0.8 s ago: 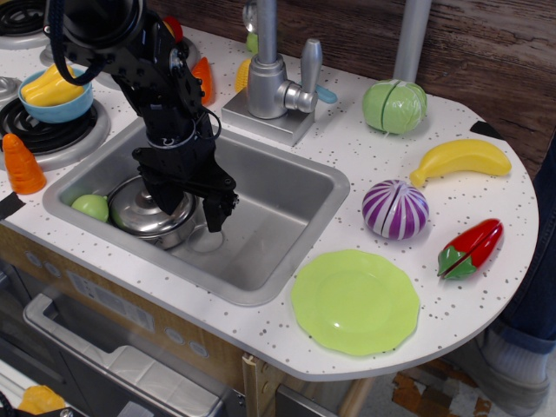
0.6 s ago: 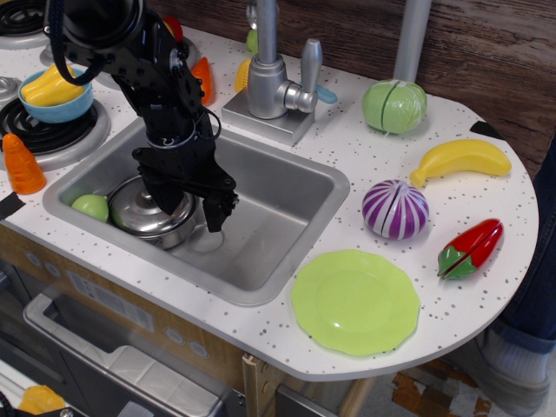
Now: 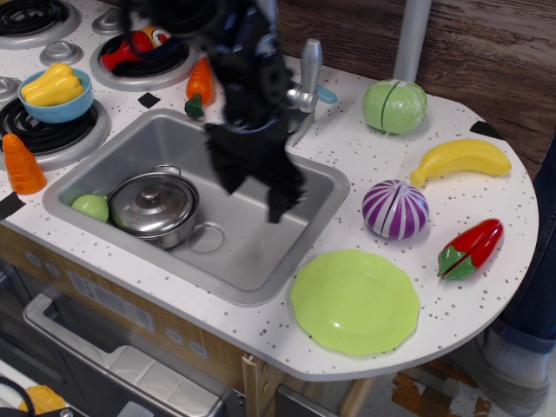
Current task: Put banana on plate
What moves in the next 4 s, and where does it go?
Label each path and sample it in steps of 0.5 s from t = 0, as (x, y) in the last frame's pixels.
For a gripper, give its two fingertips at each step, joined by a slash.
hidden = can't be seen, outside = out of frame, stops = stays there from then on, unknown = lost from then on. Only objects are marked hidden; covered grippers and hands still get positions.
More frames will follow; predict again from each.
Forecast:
yellow banana: (460, 159) (460, 159) (460, 159) (460, 159) (459, 157) (458, 156) (429, 122) (392, 105) (356, 189)
purple striped onion: (395, 209) (400, 212) (426, 224) stops
black robot gripper: (230, 190)/(275, 221) (323, 157)/(366, 194) (398, 145)/(443, 182) (411, 141)/(451, 176) (414, 150)/(446, 178) (416, 160)/(441, 179) (385, 128)/(410, 148) (346, 112)/(374, 134) (307, 200)/(343, 223)

